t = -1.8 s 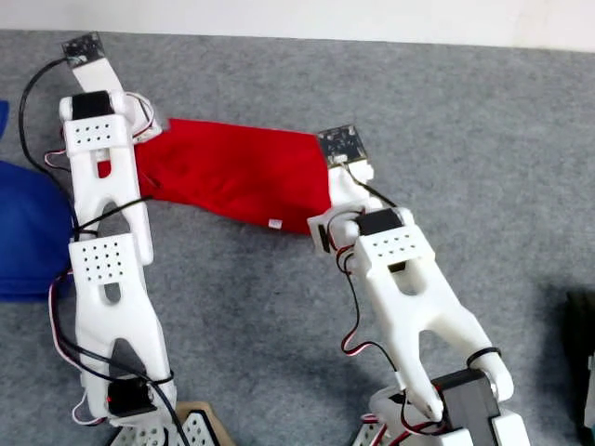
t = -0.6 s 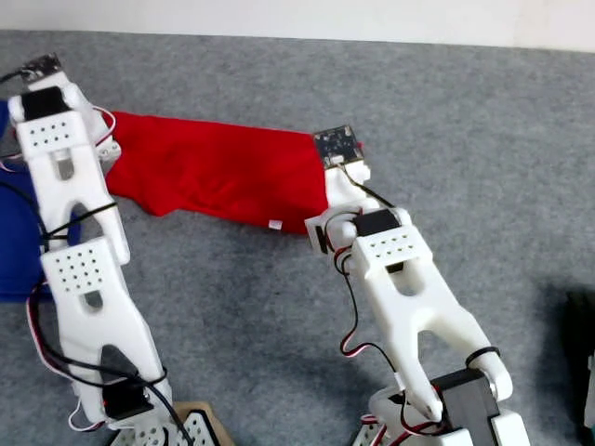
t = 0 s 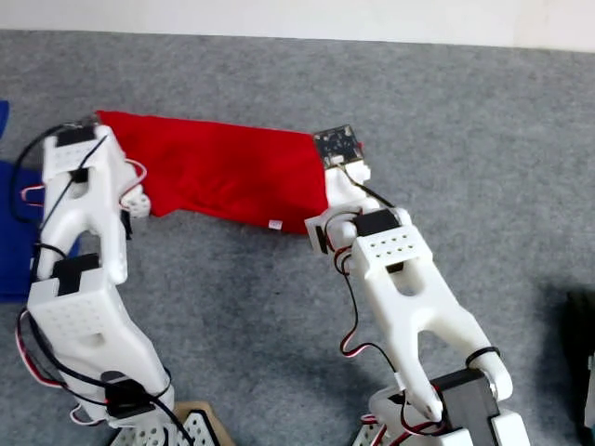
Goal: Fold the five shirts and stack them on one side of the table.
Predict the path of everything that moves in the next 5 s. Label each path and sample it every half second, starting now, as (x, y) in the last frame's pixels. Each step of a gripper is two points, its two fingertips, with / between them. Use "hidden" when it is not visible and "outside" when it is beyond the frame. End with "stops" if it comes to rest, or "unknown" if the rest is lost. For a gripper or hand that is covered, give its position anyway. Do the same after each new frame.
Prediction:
left gripper: (116, 190)/(141, 197) (131, 187)/(157, 190) (135, 174)/(160, 175) (139, 161)/(162, 160) (149, 156)/(170, 155) (141, 158)/(163, 156) (140, 177)/(164, 177) (147, 179)/(168, 179) (152, 172)/(173, 171) (153, 166)/(174, 164) (151, 160)/(173, 158)
right gripper: (331, 213)/(339, 211) (331, 213)/(339, 211) (331, 213)/(339, 211) (331, 213)/(339, 211) (331, 213)/(339, 211) (335, 217)/(345, 215) (338, 223)/(358, 219) (333, 224)/(365, 219) (332, 226)/(365, 221) (334, 220)/(368, 217) (339, 209)/(372, 208)

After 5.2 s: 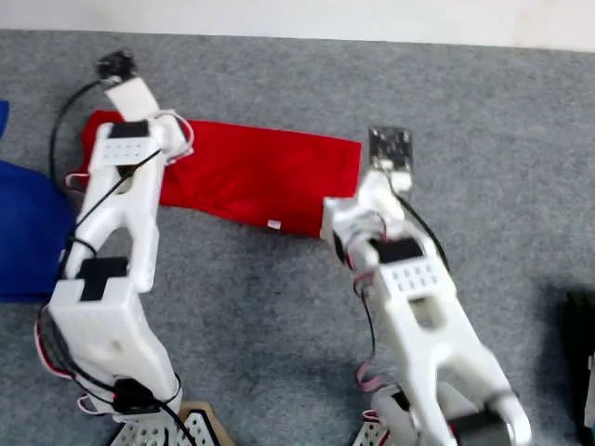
red shirt: (221, 173) (221, 173) (221, 173) (220, 175) (223, 168) (226, 161) (229, 154) (221, 160) (219, 166) stops
left gripper: (151, 158)/(173, 155) (136, 164)/(158, 158) (131, 167)/(152, 161) (85, 180)/(106, 171) (63, 192)/(83, 181) (41, 203)/(61, 191) (19, 215)/(38, 201) (23, 220)/(42, 206) (24, 222)/(43, 208) (93, 183)/(111, 171) (132, 157)/(149, 144)
right gripper: (340, 204)/(374, 204) (339, 189)/(368, 190) (336, 182)/(360, 184) (342, 185)/(350, 185) (305, 162)/(313, 161) (268, 140)/(277, 138) (232, 117)/(241, 114) (177, 143)/(188, 137) (169, 135)/(190, 124) (255, 120)/(285, 113) (252, 150)/(277, 144)

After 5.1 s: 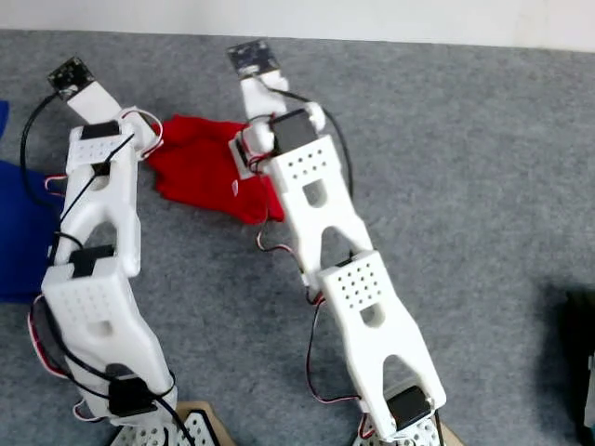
left gripper: (138, 152)/(154, 139) (136, 140)/(152, 127) (144, 139)/(160, 126) (151, 137)/(167, 124) (156, 136)/(172, 123) (156, 136)/(172, 123) (153, 136)/(169, 123) stops
right gripper: (246, 158)/(270, 152) (233, 177)/(256, 172) (236, 175)/(257, 169) (238, 172)/(259, 166) (229, 169)/(250, 163) (205, 165)/(226, 158) (242, 159)/(264, 154) (279, 152)/(302, 149) (290, 150)/(314, 149) (261, 157)/(284, 156) (253, 177)/(266, 175)

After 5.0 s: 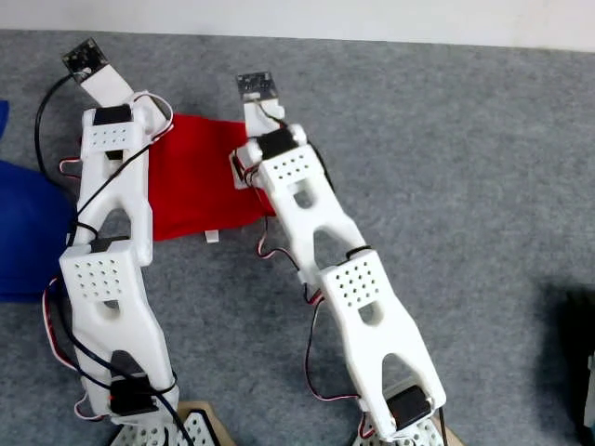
red shirt: (214, 175) (214, 175) (256, 171) (359, 152) (460, 176) (555, 210) (583, 260) (591, 309) (586, 345) (585, 368) (585, 370)
left gripper: (149, 138)/(165, 125) (147, 138)/(163, 125) (138, 140)/(154, 127) (136, 140)/(152, 127) (138, 143)/(154, 130) (140, 147)/(156, 134) (140, 147)/(156, 134) (140, 147)/(156, 134) (140, 147)/(156, 134) (141, 147)/(156, 134) (121, 151)/(137, 139)
right gripper: (253, 177)/(266, 175) (257, 177)/(264, 177) (308, 160)/(316, 160) (413, 141)/(421, 143) (498, 184)/(504, 188) (575, 244)/(579, 249) outside outside outside outside outside

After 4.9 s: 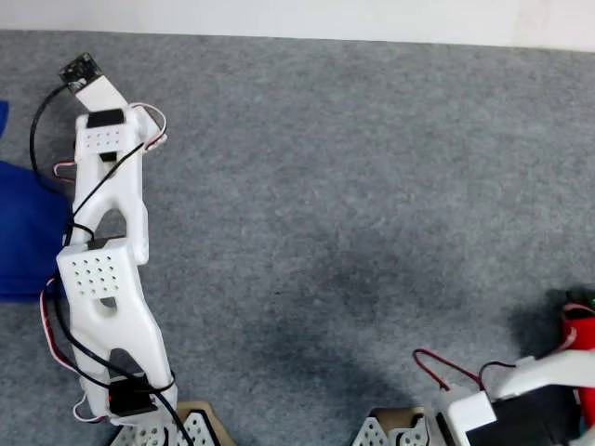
blue shirt: (30, 223) (30, 223) (30, 223) (30, 223) (30, 223) (30, 223) (30, 223) (37, 219) (82, 191) (201, 189) (79, 251)
left gripper: (141, 149)/(157, 136) (42, 163)/(55, 151) (19, 209)/(34, 199) (43, 263)/(62, 254) (52, 276)/(68, 267) (59, 277)/(67, 271) (63, 275)/(70, 271) (95, 243)/(102, 240) (192, 156)/(203, 158) (50, 61)/(66, 58) outside
right gripper: outside (443, 279)/(470, 280) (435, 285)/(459, 285) (427, 292)/(448, 291) (427, 292)/(447, 291) (427, 292)/(447, 291) (427, 292)/(447, 291) (424, 289)/(445, 288) (417, 280)/(441, 281) (413, 278)/(440, 280) (390, 268)/(419, 266)

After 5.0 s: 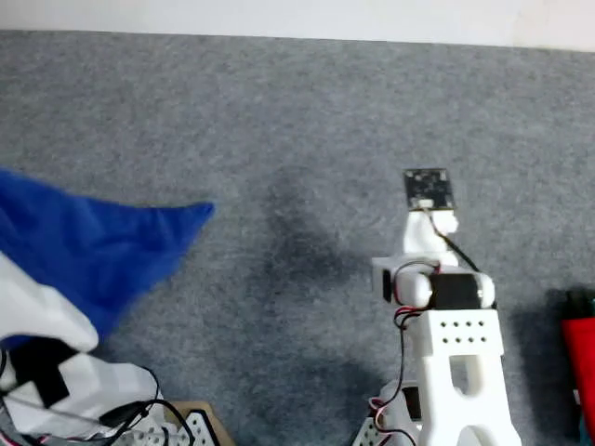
blue shirt: (79, 251) (67, 228) (251, 163) (216, 158) (158, 172) (157, 174) (154, 175) (146, 175) (138, 173) (145, 165) (228, 135)
left gripper: outside (59, 37)/(77, 33) (289, 14)/(306, 19) (154, 0)/(175, 0) (82, 0)/(100, 0) (81, 0)/(97, 1) (77, 0)/(93, 2) (67, 1)/(84, 3) (57, 3)/(73, 3) (23, 9)/(40, 10) (55, 9)/(72, 8)
right gripper: (390, 268)/(419, 266) (366, 266)/(398, 260) (387, 253)/(424, 256) (374, 255)/(413, 256) (292, 246)/(329, 236) (250, 262)/(282, 248) (222, 268)/(250, 251) (209, 258)/(236, 242) (206, 244)/(214, 239) (258, 203)/(265, 200) (394, 103)/(405, 102)

